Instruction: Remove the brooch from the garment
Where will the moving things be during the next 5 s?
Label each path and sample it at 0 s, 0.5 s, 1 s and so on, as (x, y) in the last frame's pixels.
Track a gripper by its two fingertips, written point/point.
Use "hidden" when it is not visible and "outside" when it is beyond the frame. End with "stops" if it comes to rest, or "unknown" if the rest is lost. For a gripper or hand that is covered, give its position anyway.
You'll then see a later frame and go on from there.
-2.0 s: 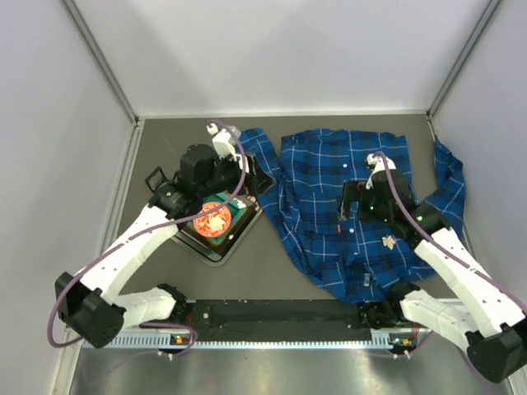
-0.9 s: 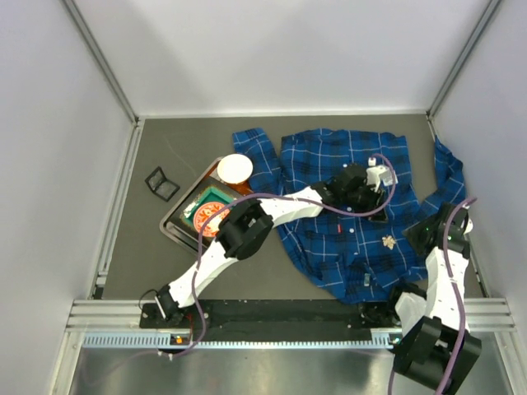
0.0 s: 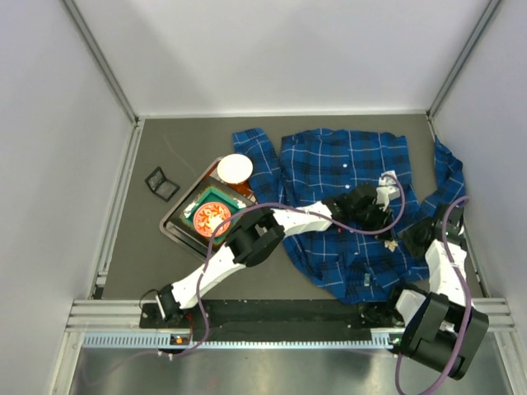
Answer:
left gripper: (394, 238)/(379, 239) (391, 236)/(379, 237) (389, 231)/(376, 233) (389, 231)/(376, 233) (386, 229)/(373, 231) (382, 227)/(368, 230) (380, 227)/(367, 230) (383, 231)/(369, 233) (376, 226)/(364, 228) (367, 221)/(357, 221) (367, 221)/(357, 221)
right gripper: (399, 235)/(410, 253) (396, 239)/(407, 256) (395, 238)/(404, 252) (393, 235)/(402, 250) (393, 235)/(402, 249) (392, 234)/(402, 249) (391, 234)/(401, 247) (392, 233)/(402, 245) (384, 234)/(401, 247) (375, 236)/(401, 251) (375, 232)/(394, 242)

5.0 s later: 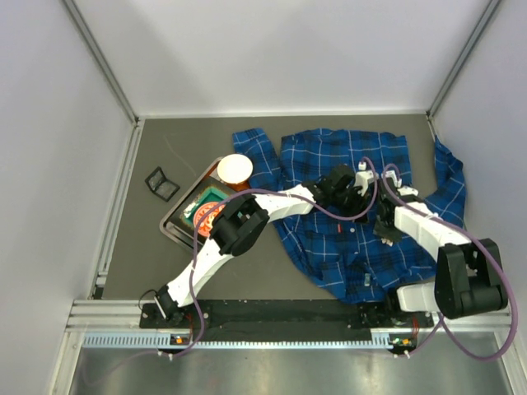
gold leaf brooch: (387, 239) (387, 239) (388, 239) (389, 239) (390, 241) (393, 242) (390, 239) (387, 237) (381, 231) (383, 232) (386, 234)
left gripper: (367, 221)/(357, 221) (367, 221)/(357, 221) (370, 225)/(357, 225) (372, 227)/(356, 227) (373, 229)/(356, 228) (373, 229)/(356, 228) (373, 230)/(356, 229) (373, 230)/(356, 229) (373, 232)/(359, 232) (378, 233)/(369, 233) (383, 234)/(378, 235)
right gripper: (375, 232)/(394, 242) (370, 226)/(393, 239) (375, 228)/(397, 241) (378, 226)/(399, 238) (377, 234)/(399, 247) (380, 233)/(400, 245) (380, 231)/(396, 241) (379, 228)/(393, 237) (378, 224)/(387, 232) (383, 227)/(392, 235) (387, 229)/(396, 238)

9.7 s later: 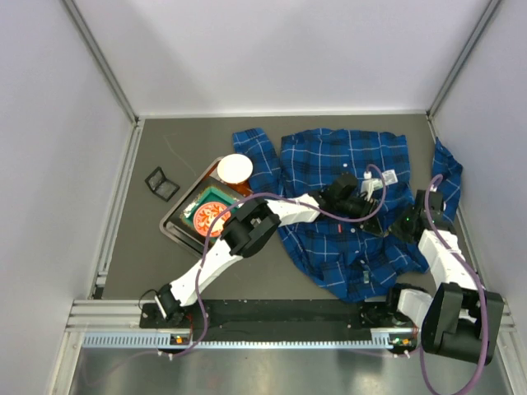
left gripper: (384, 235)/(380, 236) (385, 232)/(381, 234) (386, 230)/(383, 232) (387, 229)/(383, 231) (384, 230)/(381, 232) (381, 228)/(378, 230) (384, 224)/(381, 226) (384, 228)/(382, 230) stops

